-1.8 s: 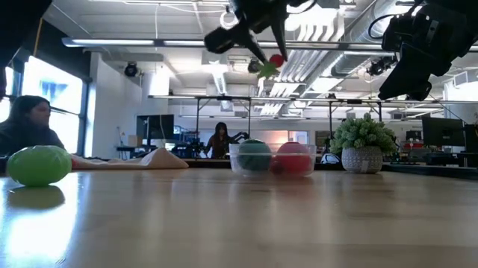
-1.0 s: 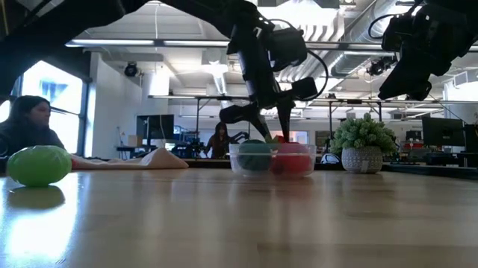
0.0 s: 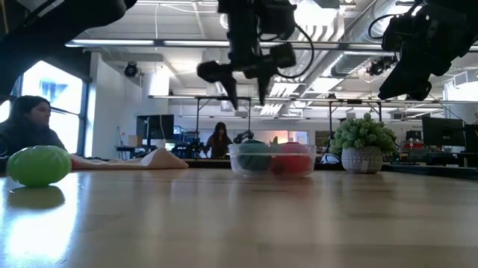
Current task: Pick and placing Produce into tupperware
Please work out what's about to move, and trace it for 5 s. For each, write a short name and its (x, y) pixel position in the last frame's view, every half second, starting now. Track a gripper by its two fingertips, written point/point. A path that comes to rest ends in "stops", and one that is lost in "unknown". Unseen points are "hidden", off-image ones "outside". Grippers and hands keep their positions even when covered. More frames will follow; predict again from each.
robot's left gripper: (237, 111)/(261, 107) (188, 94)/(211, 91) (104, 87)/(128, 86) (52, 112)/(74, 108) (55, 123)/(42, 115) (59, 146)/(44, 145) (56, 153)/(24, 151) (52, 175)/(7, 185) (51, 178)/(10, 188) (49, 179)/(26, 186) (52, 179)/(29, 186)

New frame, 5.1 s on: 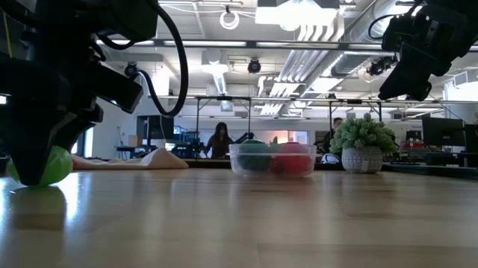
light green toy cabbage: (40, 165) (116, 112) (184, 86) (242, 103) (266, 119) (267, 135) (269, 142) stops
robot's left gripper: (52, 179)/(30, 186) (89, 144)/(77, 150) (204, 74)/(214, 65) (254, 98)/(270, 90) (262, 135)/(279, 130) (263, 146)/(282, 141) (260, 146)/(283, 140) (252, 135)/(279, 128) (212, 88)/(244, 86) (209, 85)/(242, 86) (163, 89)/(192, 94)

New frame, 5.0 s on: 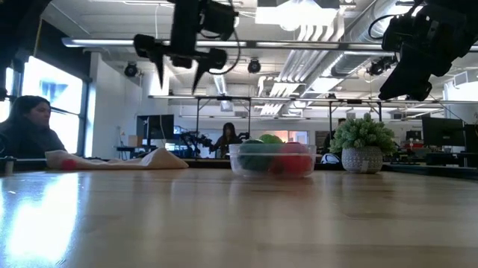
robot's left gripper: (163, 89)/(192, 94) (117, 106)/(143, 110) (135, 130)/(154, 131) (130, 130)/(149, 133) (93, 130)/(105, 137) (75, 153)/(91, 157) (86, 147)/(93, 152) (117, 148)/(136, 145) (121, 141)/(127, 142) (65, 124)/(74, 129) (68, 157)/(75, 153)

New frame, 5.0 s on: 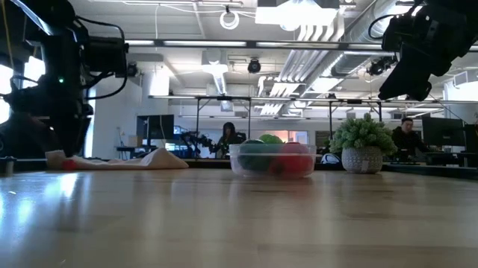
robot's left gripper: (68, 157)/(75, 153) (92, 145)/(89, 142) (82, 151)/(77, 148) (70, 155)/(63, 153) (76, 160)/(70, 159) (69, 160)/(65, 156) (69, 159)/(65, 155) (59, 160)/(58, 157) (57, 164)/(56, 160) (58, 165)/(57, 162) (62, 165)/(61, 163)

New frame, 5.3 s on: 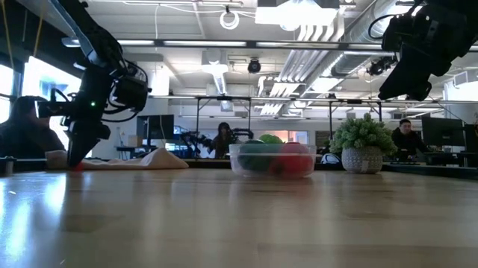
small red cherry tomato: (76, 165) (75, 165) (79, 165) (82, 165) (99, 161) (125, 156) (137, 157) (140, 162) (127, 164) (114, 166) (125, 160)
robot's left gripper: (71, 167)/(69, 165) (69, 167)/(68, 164) (70, 167)/(68, 165) (76, 166)/(74, 164) (82, 163)/(80, 162) (121, 158)/(120, 157) (136, 163)/(141, 161) (134, 166)/(144, 164) (102, 170)/(115, 169) (103, 170)/(116, 170) (115, 166)/(128, 165)

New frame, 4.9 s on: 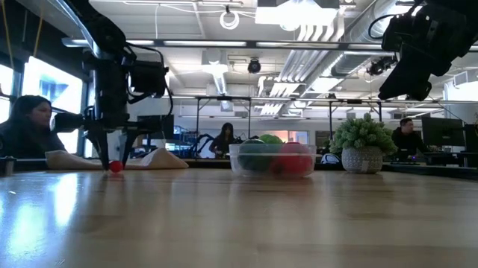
small red cherry tomato: (116, 166) (176, 136) (216, 128) (235, 134) (242, 141) hidden hidden hidden hidden hidden hidden
robot's left gripper: (107, 170)/(120, 170) (165, 140)/(176, 138) (235, 120)/(246, 118) (236, 139)/(248, 138) (236, 140)/(250, 139) (236, 140)/(254, 138) (218, 108)/(233, 108) (198, 61)/(203, 60) (177, 46)/(180, 46) (201, 50)/(203, 49) outside

